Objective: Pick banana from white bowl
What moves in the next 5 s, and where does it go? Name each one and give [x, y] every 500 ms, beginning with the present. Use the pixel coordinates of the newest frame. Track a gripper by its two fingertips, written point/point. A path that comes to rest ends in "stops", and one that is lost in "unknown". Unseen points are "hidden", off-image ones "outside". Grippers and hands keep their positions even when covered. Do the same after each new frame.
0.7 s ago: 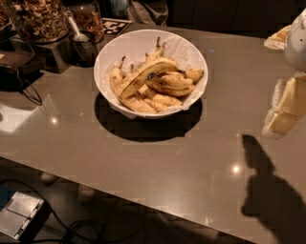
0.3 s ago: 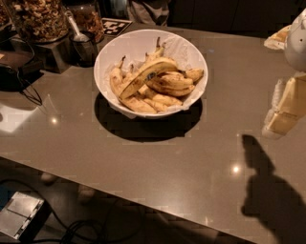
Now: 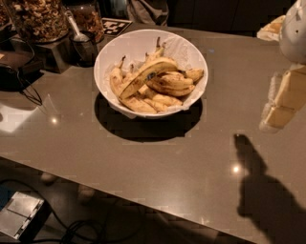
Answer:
robot gripper: [267, 130]/[259, 36] [253, 117]/[228, 25] [249, 112]/[219, 20] [223, 102]/[191, 18] [199, 93]/[164, 17] [179, 86]/[147, 24] [165, 79]/[145, 43] [160, 79]/[142, 49] [156, 83]/[142, 60] [152, 86]/[142, 69] [151, 85]/[143, 70]

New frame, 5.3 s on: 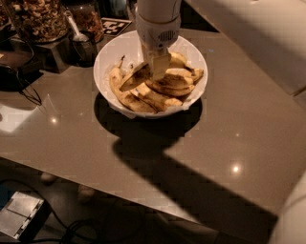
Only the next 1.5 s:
spotted yellow banana with sticker: [154, 68] [160, 61] [166, 65] [171, 70]
robot gripper: [157, 79]/[149, 62] [162, 73]/[154, 54] [168, 77]/[160, 56] [173, 84]/[164, 61]

